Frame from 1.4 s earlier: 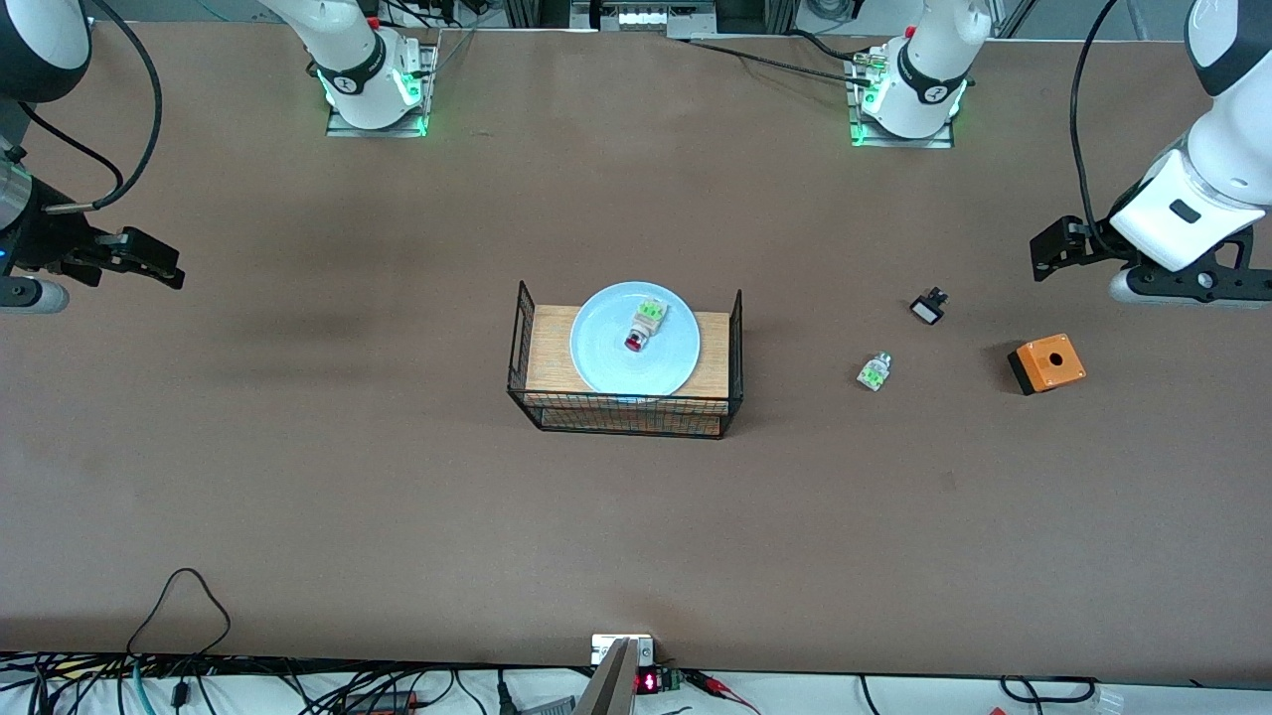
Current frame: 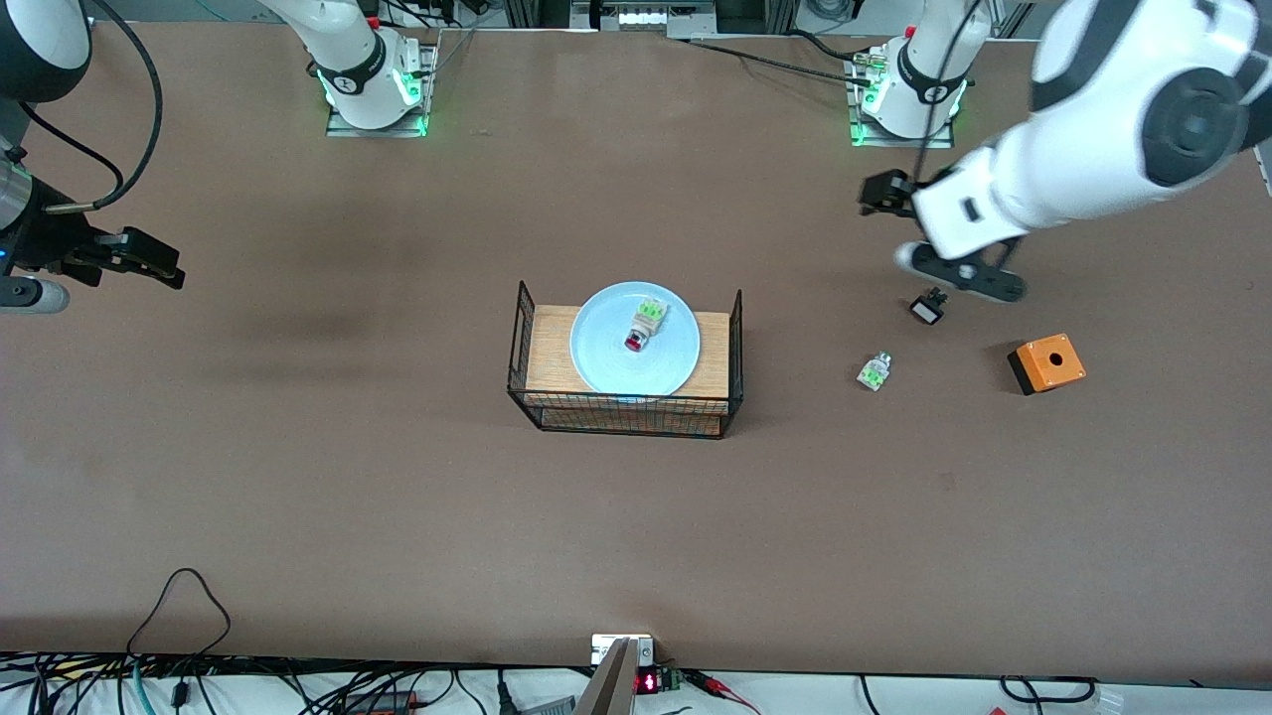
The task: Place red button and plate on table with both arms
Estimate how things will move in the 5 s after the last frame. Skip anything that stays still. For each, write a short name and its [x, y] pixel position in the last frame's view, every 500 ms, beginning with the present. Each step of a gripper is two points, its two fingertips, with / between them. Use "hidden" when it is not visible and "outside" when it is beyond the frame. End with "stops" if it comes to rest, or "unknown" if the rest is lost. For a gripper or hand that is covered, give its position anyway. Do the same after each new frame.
red button with green-white body: [644, 324] [644, 324] [644, 324] hidden hidden hidden hidden [966, 360] hidden hidden [954, 395]
robot's left gripper: [866, 208]/[931, 231] [694, 224]/[761, 253] [599, 308]/[659, 325] [610, 316]/[666, 332] [628, 324]/[653, 331] [637, 319]/[664, 325] [774, 317]/[806, 320] [943, 369]/[971, 380] [956, 400]/[978, 413] [940, 394]/[963, 407] [957, 364]/[1009, 396]
robot's right gripper: [101, 279]/[177, 282] [101, 279]/[177, 282] [102, 279]/[178, 282] [102, 279]/[178, 282] [102, 279]/[178, 282] [102, 279]/[178, 282] [113, 270]/[188, 274] [254, 214]/[323, 237] [416, 232]/[473, 266] [545, 252]/[586, 295] [576, 291]/[611, 333]

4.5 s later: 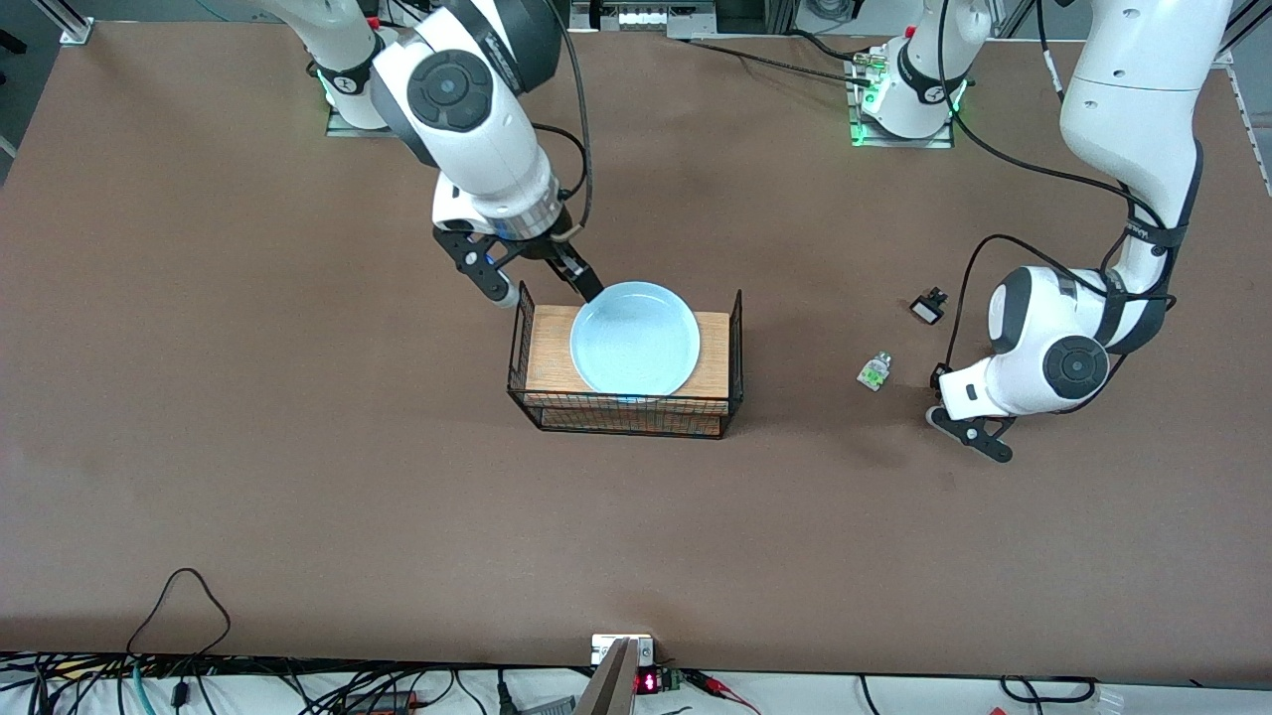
light blue plate: [634, 342] [634, 342] [640, 343] [646, 345] [644, 345] [634, 341] [557, 315] [420, 309] [318, 314] [324, 338] [356, 338]
robot's left gripper: [940, 394]/[963, 407] [958, 363]/[1011, 395] [1004, 317]/[1079, 341] [1027, 338]/[1109, 344] [1025, 280]/[1106, 283] [1023, 281]/[1104, 284] [1023, 281]/[1104, 284] [1023, 279]/[1103, 283] [1021, 279]/[1102, 282] [1016, 276]/[1096, 279] [1009, 274]/[1090, 279]
robot's right gripper: [547, 253]/[588, 296] [576, 291]/[610, 334] [575, 300]/[608, 339] [588, 312]/[606, 332] [605, 318]/[609, 322] [585, 297]/[587, 299] [526, 261]/[528, 263] [330, 285]/[332, 286] [234, 301]/[236, 301] [260, 339]/[262, 339] [296, 336]/[298, 336]

